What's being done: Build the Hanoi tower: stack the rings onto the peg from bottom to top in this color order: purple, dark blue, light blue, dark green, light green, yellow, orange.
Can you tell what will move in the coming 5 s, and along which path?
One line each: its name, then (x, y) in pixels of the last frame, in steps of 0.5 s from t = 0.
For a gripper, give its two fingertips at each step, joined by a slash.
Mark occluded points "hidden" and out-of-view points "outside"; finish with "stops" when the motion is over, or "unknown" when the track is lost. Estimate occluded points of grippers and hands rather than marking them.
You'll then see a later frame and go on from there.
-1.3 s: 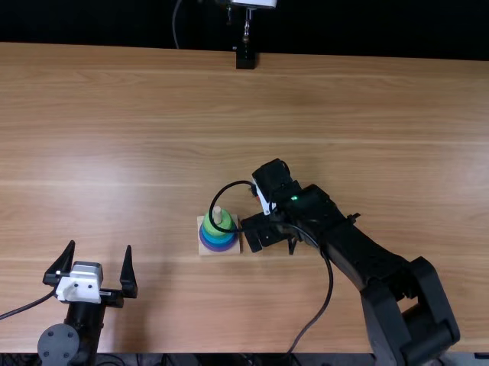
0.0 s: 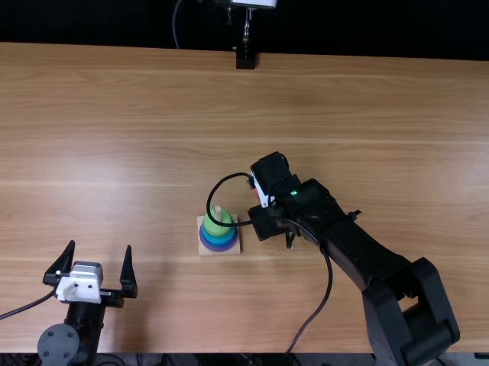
robot's right gripper: (255, 224)/(275, 215) (257, 221)/(278, 211) (259, 206)/(282, 194) (247, 190)/(270, 176) (216, 214)/(238, 196) (215, 213)/(237, 195) (215, 213)/(237, 195) (207, 217)/(228, 199) (201, 216)/(222, 198) (199, 218)/(225, 196) (191, 218)/(226, 188)

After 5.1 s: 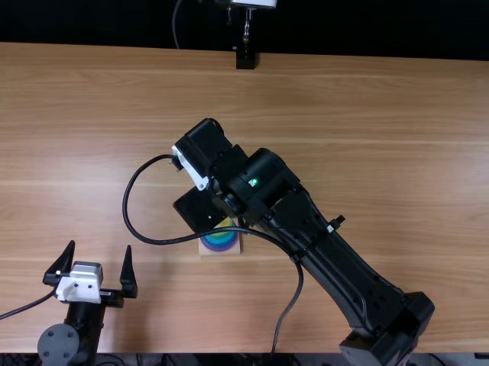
robot's right gripper: (186, 213)/(222, 182) (197, 145)/(240, 125) (236, 160)/(277, 147) (242, 179)/(282, 164) (242, 185)/(281, 170) (242, 193)/(281, 178) (240, 195)/(279, 180) (241, 199)/(277, 184) (249, 195)/(267, 188) (257, 205)/(275, 197) (255, 192)/(274, 183)

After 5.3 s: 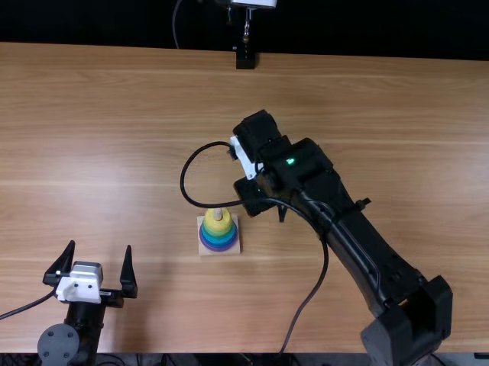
robot's right gripper: (243, 198)/(262, 187) (219, 203)/(238, 188) (212, 206)/(231, 191) (203, 212)/(222, 196) (205, 215)/(223, 199) (205, 215)/(224, 199) (201, 220)/(229, 197) (174, 173)/(212, 145) (345, 97)/(410, 85) (359, 221)/(415, 217) (354, 244)/(408, 240)

